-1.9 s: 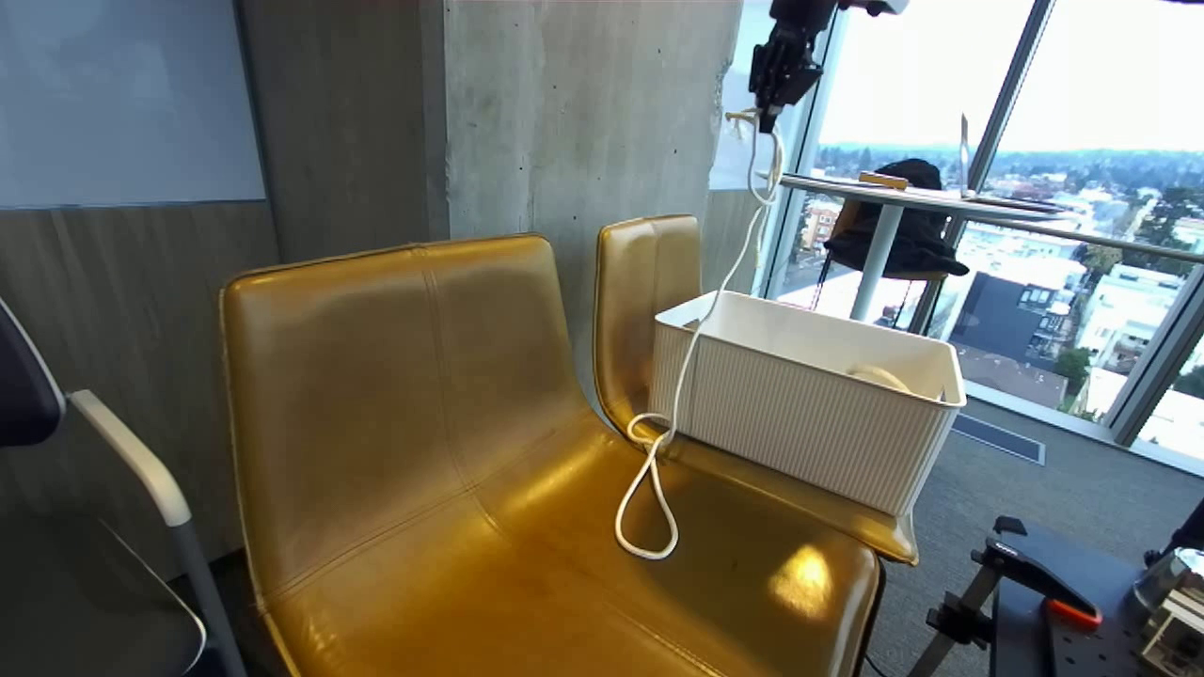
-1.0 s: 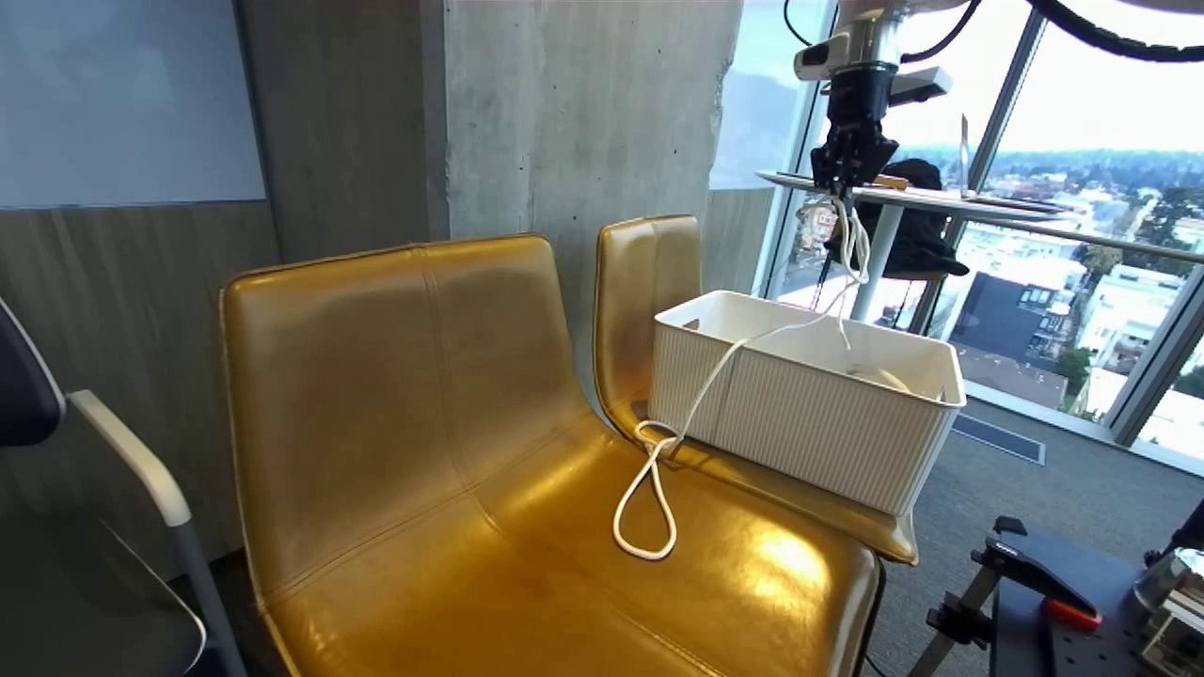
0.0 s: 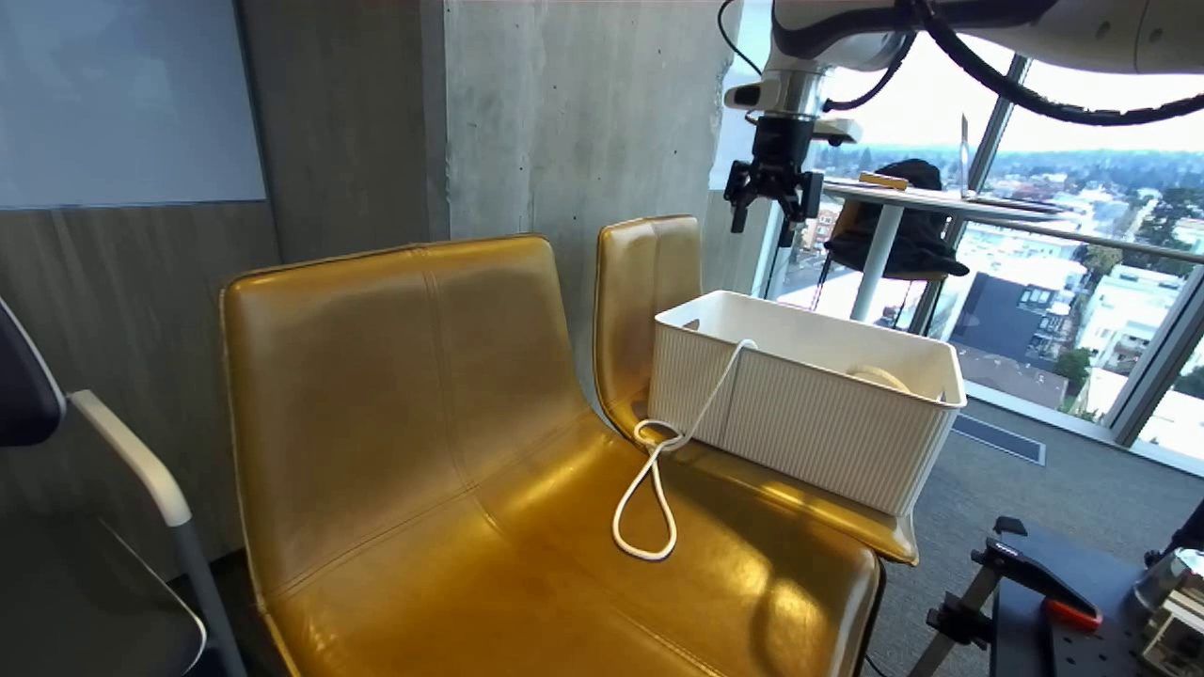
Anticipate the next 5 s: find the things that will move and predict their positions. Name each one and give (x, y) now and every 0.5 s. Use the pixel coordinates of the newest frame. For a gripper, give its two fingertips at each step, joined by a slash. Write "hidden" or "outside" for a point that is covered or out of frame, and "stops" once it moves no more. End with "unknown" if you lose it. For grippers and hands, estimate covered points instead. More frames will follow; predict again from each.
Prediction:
black robot gripper: (736, 233)/(785, 246) (686, 251)/(741, 264) (641, 258)/(702, 271) (631, 263)/(693, 276) (621, 269)/(685, 282) (624, 290)/(686, 301) (644, 321)/(705, 331) (645, 352)/(710, 356) (643, 382)/(713, 380) (652, 404)/(718, 404) (676, 409)/(733, 409)

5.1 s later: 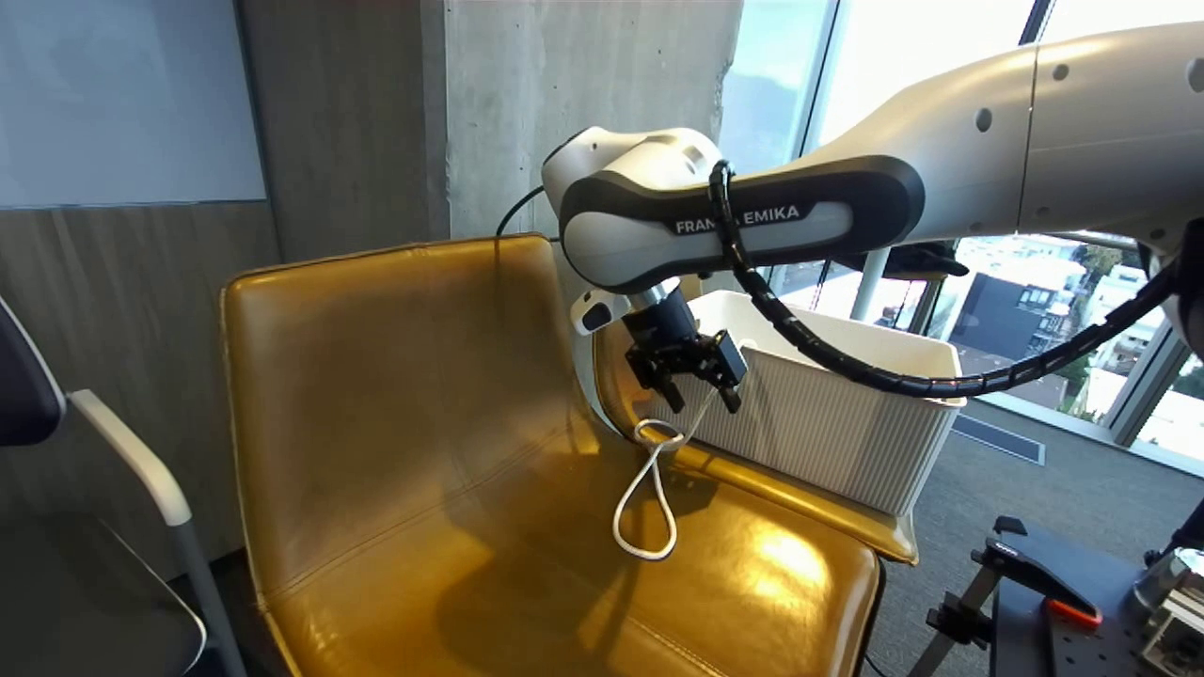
long white cord: (675, 451) (673, 451) (672, 448) (709, 372) (739, 319) (768, 268) (798, 216) (805, 193) (808, 184) (811, 180) (818, 173)
black robot gripper: (679, 410)/(736, 410) (694, 420)/(714, 421) (694, 395)/(705, 395) (742, 271)/(751, 273) (782, 188)/(792, 190) (822, 107)/(831, 109) (862, 26)/(871, 28) outside outside outside outside

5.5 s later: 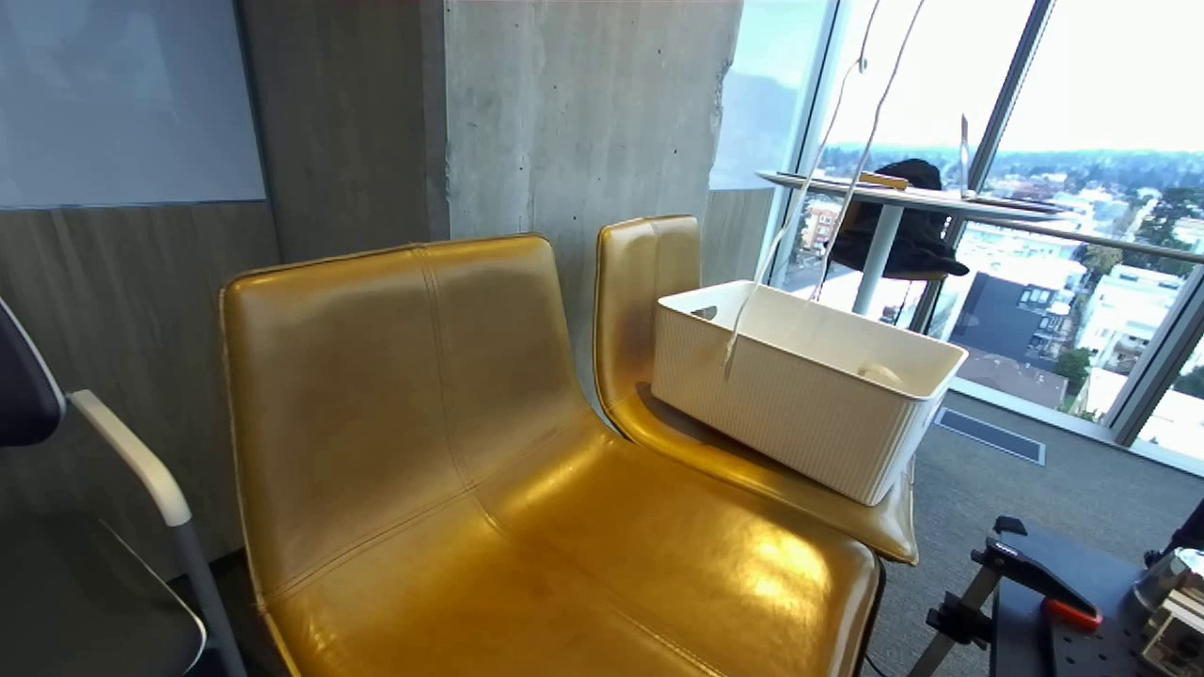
long white cord: (824, 165) (841, 156) (871, 158) (881, 164) (877, 175) (856, 202) (816, 253) (788, 292) (784, 307) (779, 321) (777, 329)
black robot gripper: outside outside outside outside outside outside outside (794, 192)/(803, 194) (789, 231)/(798, 233) (783, 270)/(793, 271) (779, 292)/(794, 292)

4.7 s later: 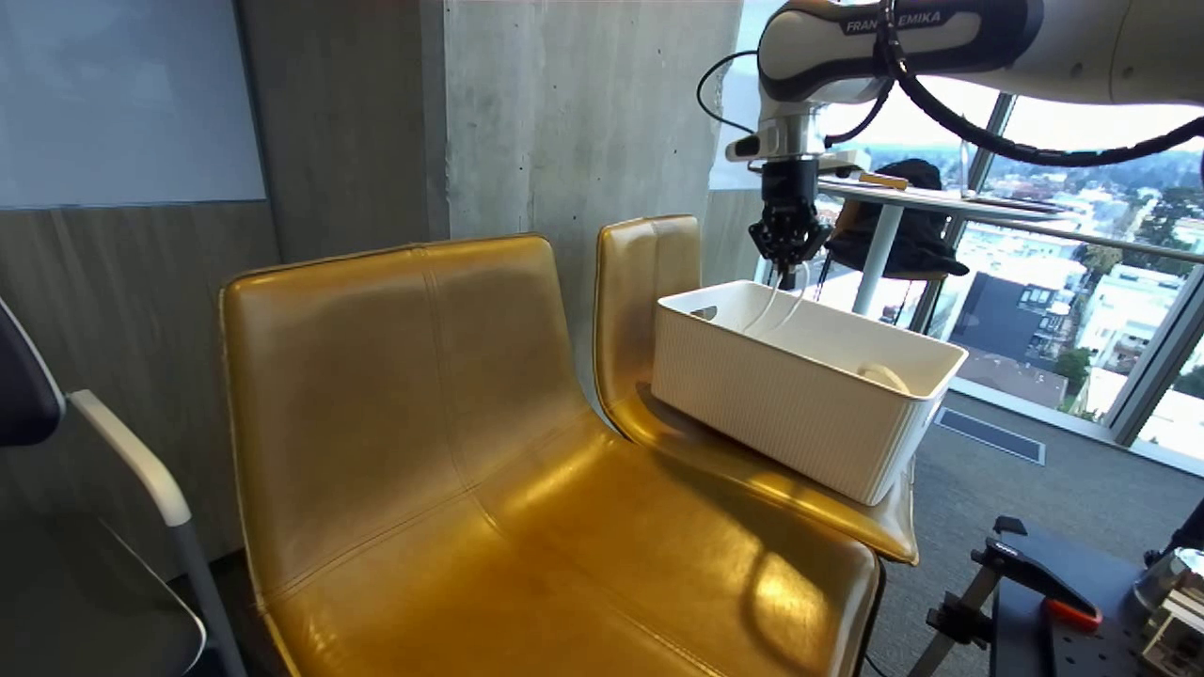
black robot gripper: (781, 288)/(790, 290) (775, 292)/(796, 293) (766, 292)/(800, 295) (725, 245)/(774, 260) (741, 199)/(790, 216) (880, 175)/(961, 157) (906, 189)/(997, 151) (947, 230)/(1036, 181) (994, 248)/(1083, 192) (1020, 252)/(1107, 195) (975, 277)/(1055, 235)

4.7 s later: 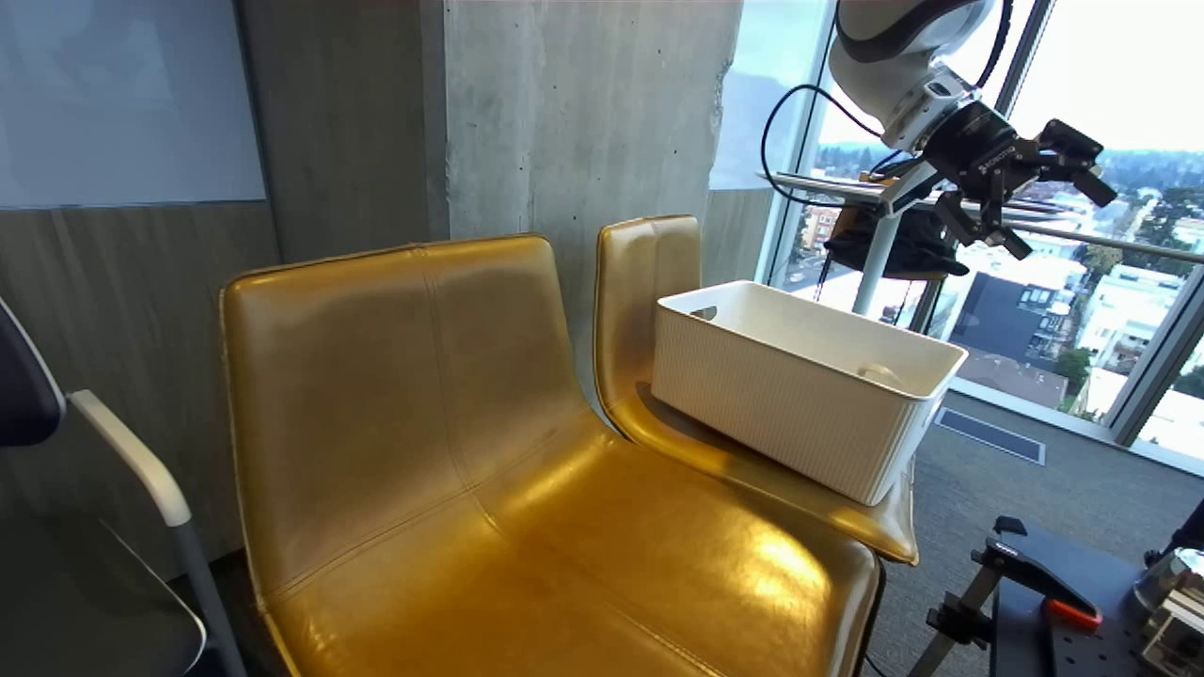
black robot gripper: (1025, 256)/(1110, 201) (931, 295)/(1007, 265) (875, 322)/(948, 310) (838, 342)/(910, 346) (812, 362)/(882, 378) (807, 388)/(876, 408) (802, 412)/(862, 429) (810, 411)/(843, 420) (817, 392)/(830, 396) (813, 365)/(832, 369) (813, 354)/(838, 358)

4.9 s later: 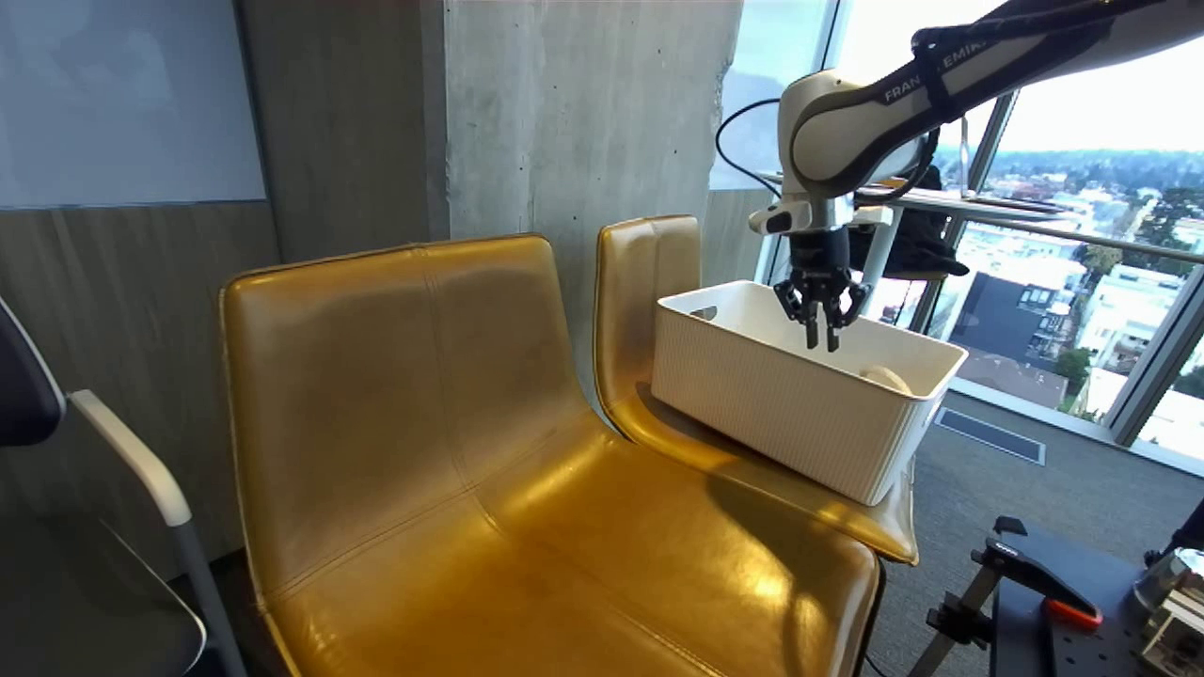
frayed white rope: (879, 385) hidden hidden hidden hidden (811, 385) (796, 360) (770, 312) (743, 265) (727, 275) (664, 321)
black robot gripper: (811, 346)/(833, 350) (821, 377)/(852, 381) (831, 408)/(870, 412) (840, 424)/(871, 427) (842, 414)/(853, 416) (822, 384)/(832, 386) (797, 323)/(807, 326) (779, 250)/(789, 254) (761, 176)/(770, 181) (768, 136)/(780, 145) (695, 173)/(710, 181)

